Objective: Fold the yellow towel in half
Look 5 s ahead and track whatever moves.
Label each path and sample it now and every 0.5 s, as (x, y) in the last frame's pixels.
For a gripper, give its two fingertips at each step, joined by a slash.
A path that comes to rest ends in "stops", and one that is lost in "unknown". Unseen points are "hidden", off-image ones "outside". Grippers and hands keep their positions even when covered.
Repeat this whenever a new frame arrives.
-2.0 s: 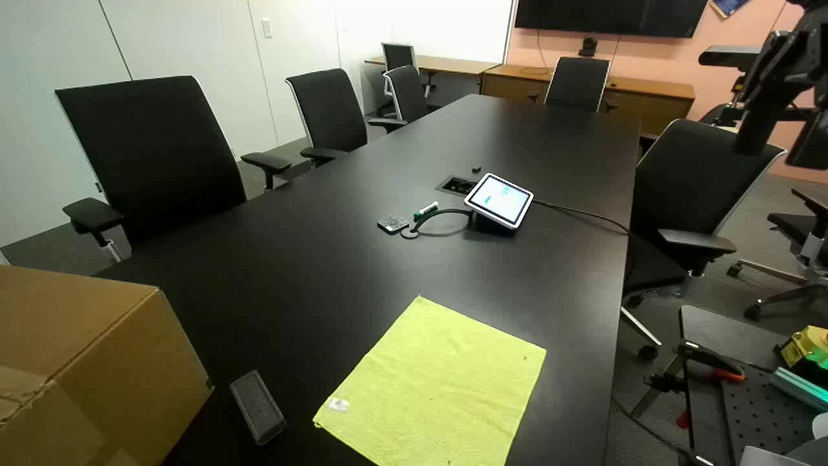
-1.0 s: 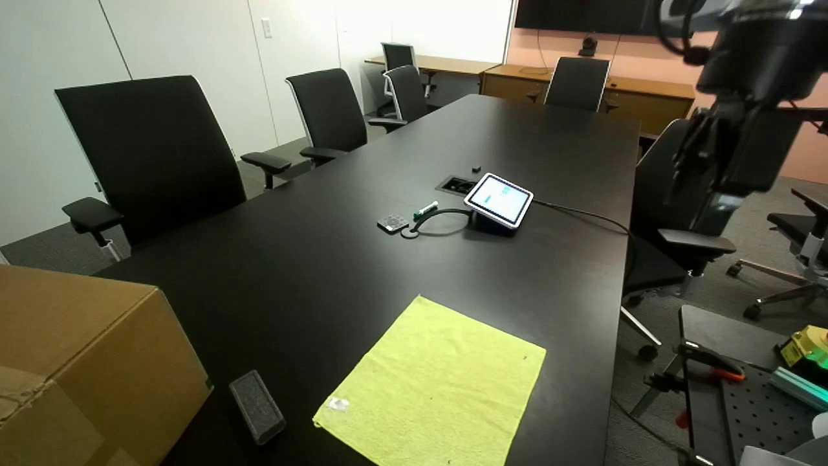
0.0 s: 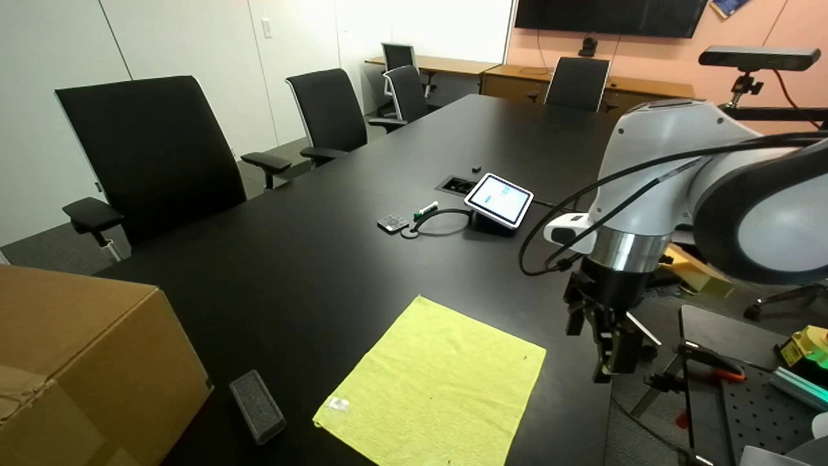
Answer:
gripper: (572, 334)/(598, 378) (537, 330)/(549, 369) (532, 328)/(529, 363) (534, 336)/(525, 369) (543, 342)/(531, 373) (544, 347)/(530, 376) (542, 339)/(525, 365) (535, 343)/(518, 367) (536, 349)/(522, 370) (530, 352)/(525, 359) (542, 352)/(541, 353)

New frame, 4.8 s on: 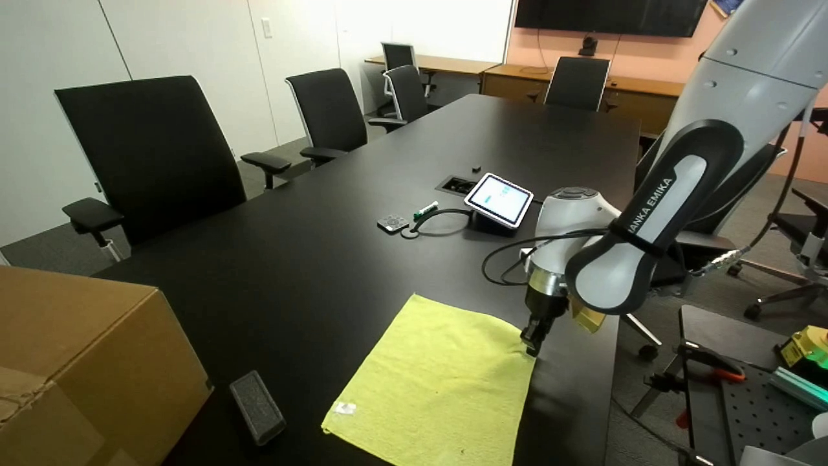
yellow towel: (439, 391) (451, 383) (437, 385) (424, 387) (421, 385) stops
gripper: (533, 352)/(532, 353) (546, 345)/(545, 346) (504, 315)/(503, 316) (460, 302)/(459, 303) (441, 304)/(440, 305) (434, 292)/(424, 302) (435, 307)/(417, 338) (451, 369)/(452, 418) (463, 383)/(488, 427) (462, 377)/(499, 411) (451, 385)/(490, 418)

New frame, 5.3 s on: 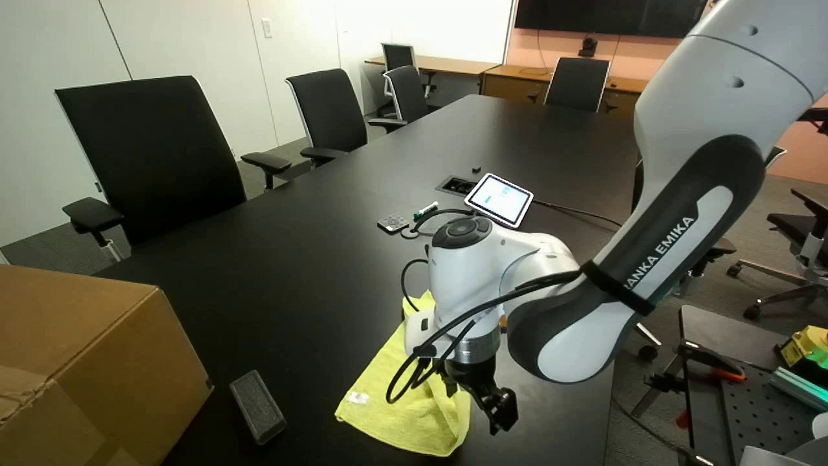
yellow towel: (417, 383) (417, 383) (417, 383) (417, 382) (416, 380) (413, 379) (409, 375) (399, 373) (390, 369) stops
gripper: (452, 393)/(493, 427) (458, 404)/(499, 437) (459, 410)/(494, 439) (466, 416)/(478, 426) (468, 408)/(468, 409) (448, 393)/(449, 394) (412, 380)/(412, 381) (371, 389)/(372, 390) (335, 376)/(335, 377) (339, 351)/(342, 379) (383, 313)/(379, 357)

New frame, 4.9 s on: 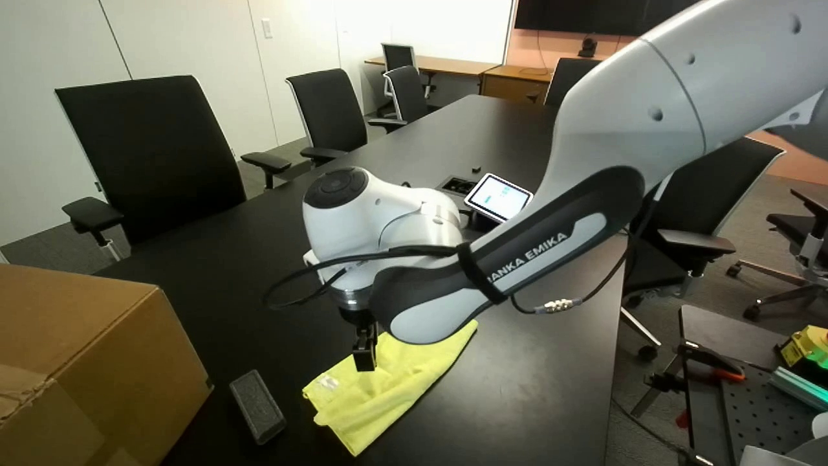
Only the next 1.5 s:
gripper: (373, 317)/(371, 361) (443, 303)/(430, 347) (508, 273)/(483, 310) (601, 254)/(577, 287)

